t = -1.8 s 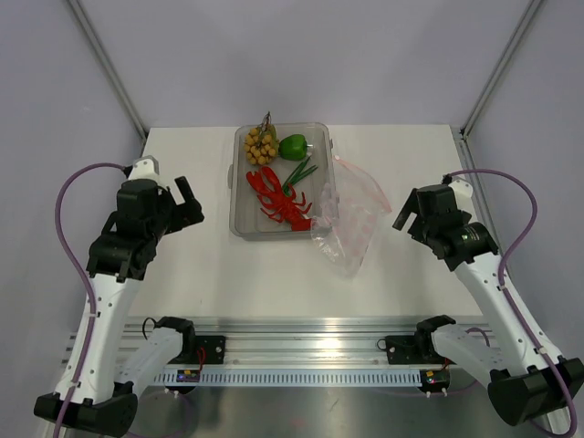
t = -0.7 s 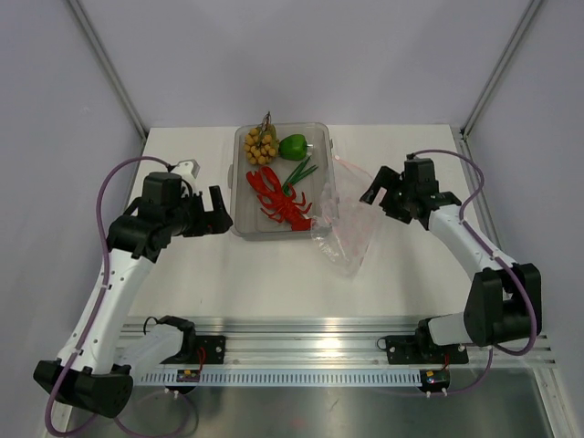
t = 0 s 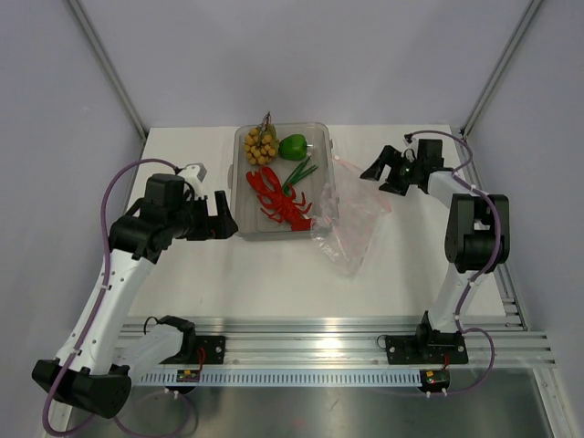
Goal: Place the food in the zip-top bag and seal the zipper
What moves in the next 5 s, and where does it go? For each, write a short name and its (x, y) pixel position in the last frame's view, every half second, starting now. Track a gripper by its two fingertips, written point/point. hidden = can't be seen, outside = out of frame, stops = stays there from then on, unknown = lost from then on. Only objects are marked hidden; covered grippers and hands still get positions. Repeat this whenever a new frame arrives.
clear zip-top bag with pink zipper: (351, 215) (352, 215) (352, 215) (350, 227) (346, 239) (359, 239) (403, 227) (395, 231) (392, 237) (393, 243) (393, 244)
robot's left gripper: (205, 229)/(237, 227) (206, 229)/(237, 228) (206, 229)/(237, 228) (205, 233)/(237, 231) (206, 233)/(238, 231) (208, 231)/(240, 230) (218, 208)/(249, 208) (216, 206)/(249, 207) (215, 207)/(248, 207) (218, 215)/(251, 215) (276, 250)/(302, 257)
robot's right gripper: (362, 177)/(380, 188) (359, 178)/(376, 187) (366, 166)/(384, 174) (356, 178)/(364, 188) (360, 193)/(365, 197) (372, 203)/(372, 203) (462, 180)/(462, 180) (375, 187)/(377, 187) (338, 184)/(358, 185) (351, 204)/(373, 205) (370, 228)/(396, 233)

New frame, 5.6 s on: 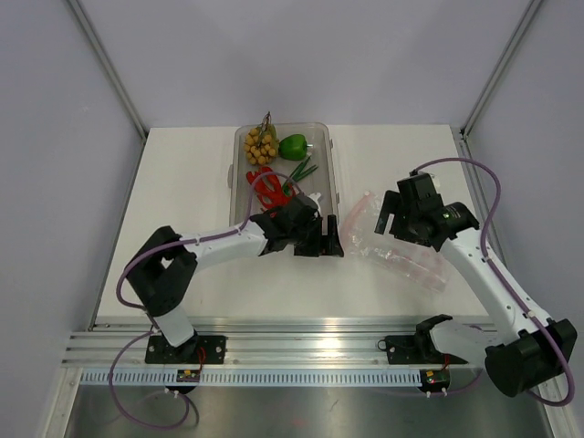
clear zip-top bag with pink zipper: (394, 243) (392, 240) (392, 238) (400, 239) (409, 243) (406, 242) (402, 241) (400, 244) (394, 244) (390, 244) (384, 241)
robot's left gripper: (319, 253)/(342, 253) (264, 221)/(289, 220) (241, 235)/(269, 233) (243, 235)/(271, 234) (257, 233)/(284, 233) (309, 227)/(332, 226) (336, 227)/(357, 226) (350, 234)/(350, 234) (348, 235)/(348, 235) (348, 231)/(348, 231) (338, 229)/(338, 229)
robot's right gripper: (379, 229)/(409, 237) (350, 215)/(379, 219) (350, 215)/(374, 220) (367, 220)/(367, 220) (374, 212)/(374, 212) (365, 212)/(365, 212) (361, 215)/(361, 215) (367, 219)/(367, 219) (349, 210)/(376, 213) (347, 219)/(365, 220) (366, 218)/(366, 218)

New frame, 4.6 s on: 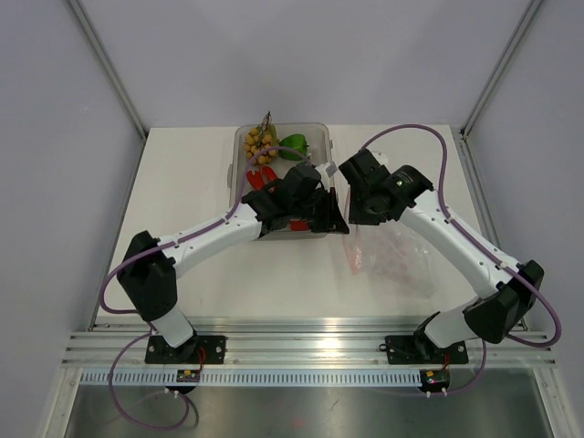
clear zip-top bag with pink zipper: (390, 244) (382, 240) (388, 237) (383, 232) (381, 230) (381, 230) (381, 231) (380, 231) (378, 232) (372, 231) (366, 230)
red toy lobster: (279, 200) (279, 200) (279, 200) (279, 200) (279, 200) (280, 200) (282, 198) (283, 195) (280, 184) (271, 160) (264, 159)
robot's left gripper: (348, 231)/(348, 231) (330, 227)/(331, 227) (283, 201)/(304, 201) (244, 199)/(263, 188) (247, 196)/(267, 185) (256, 186)/(274, 175) (264, 188)/(282, 176) (271, 188)/(277, 184) (268, 169)/(273, 166) (253, 140)/(258, 137) (246, 144)/(252, 141)
robot's right gripper: (355, 221)/(360, 221) (367, 214)/(367, 214) (363, 206)/(363, 206) (357, 202)/(357, 202) (355, 201)/(355, 201) (353, 203)/(353, 203) (352, 205)/(352, 205) (350, 207)/(350, 207) (348, 208)/(348, 208) (338, 208)/(338, 208) (333, 207)/(333, 207)

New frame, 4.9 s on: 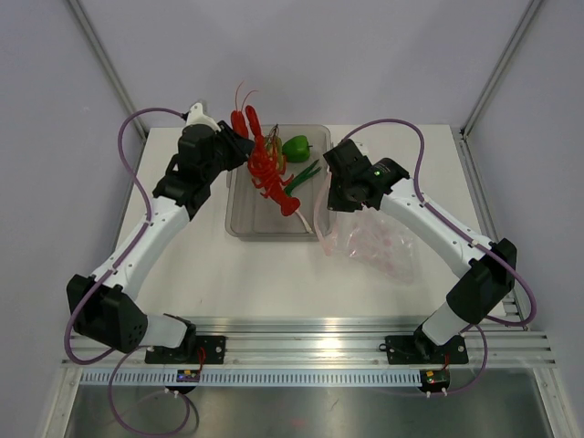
red toy lobster: (265, 162) (266, 154) (275, 160) (281, 161) (274, 175) (277, 192) stops
robot's left gripper: (247, 145)/(253, 142) (250, 138)/(255, 135) (257, 141)/(263, 139) (270, 138)/(276, 138) (271, 151)/(276, 150) (270, 166)/(292, 161) (251, 181)/(269, 180) (239, 211)/(260, 202) (238, 215)/(262, 199) (238, 222)/(261, 206) (242, 225)/(265, 208)

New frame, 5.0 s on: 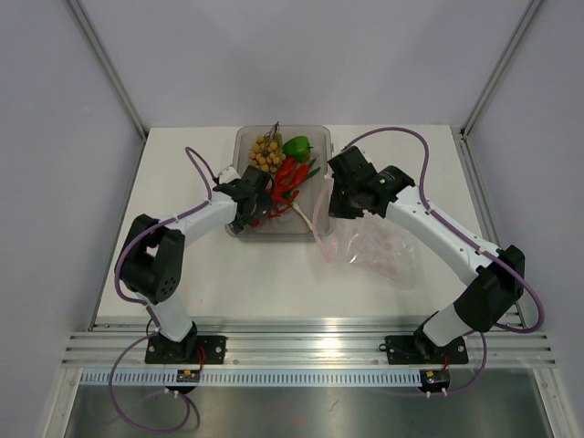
clear zip-top bag with pink zipper: (368, 234) (368, 234) (368, 234) (368, 234) (366, 234) (369, 233) (376, 231) (381, 227) (384, 225) (381, 225) (376, 225)
red toy lobster: (275, 192) (276, 192) (276, 187) (251, 176) (262, 188) (273, 182) (275, 196) (277, 196) (281, 196) (290, 200) (297, 203)
robot's left gripper: (243, 225)/(265, 208) (249, 225)/(267, 211) (252, 215)/(261, 209) (241, 189)/(243, 189) (246, 198)/(248, 198) (241, 190)/(243, 190) (241, 203)/(243, 203) (241, 204)/(243, 204) (241, 203)/(243, 203) (258, 207)/(259, 207) (264, 207)/(266, 207)
robot's right gripper: (333, 214)/(333, 214) (333, 215)/(333, 215) (333, 215)/(333, 215) (333, 214)/(333, 214) (333, 213)/(333, 213) (336, 211)/(336, 211) (341, 210)/(341, 210) (349, 204)/(349, 204) (352, 204)/(352, 204) (348, 204)/(348, 204) (342, 203)/(342, 203)

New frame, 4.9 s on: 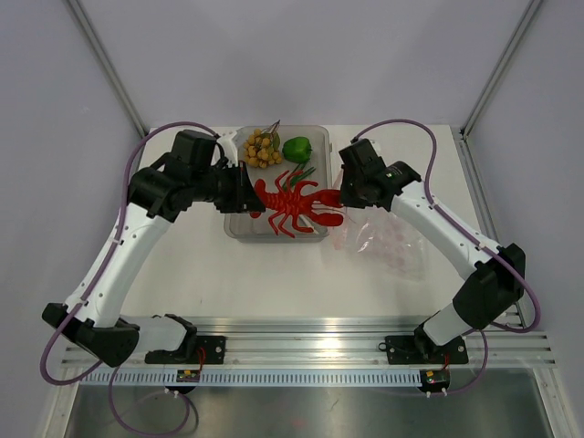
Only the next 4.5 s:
clear zip-top bag with pink zipper: (377, 225) (368, 225) (362, 220) (362, 224) (365, 226) (362, 228) (357, 226) (350, 223) (342, 220) (334, 218)
red toy lobster: (296, 203) (305, 206) (310, 208) (307, 202) (302, 197) (306, 200) (310, 206) (316, 211) (323, 215) (328, 218)
robot's left gripper: (263, 208)/(265, 208) (271, 208)/(272, 208) (280, 211)/(282, 211) (273, 199)/(275, 199) (271, 197)/(272, 197) (271, 199)/(273, 198) (277, 204)/(279, 204) (284, 209)/(285, 208) (290, 212)/(291, 212) (296, 217)/(298, 216)
robot's right gripper: (344, 202)/(344, 202) (336, 199)/(336, 199) (315, 201)/(315, 201) (321, 206)/(321, 206) (327, 207)/(327, 207) (326, 206)/(326, 206) (325, 207)/(325, 207) (317, 201)/(317, 201) (307, 206)/(307, 206) (296, 203)/(296, 203)

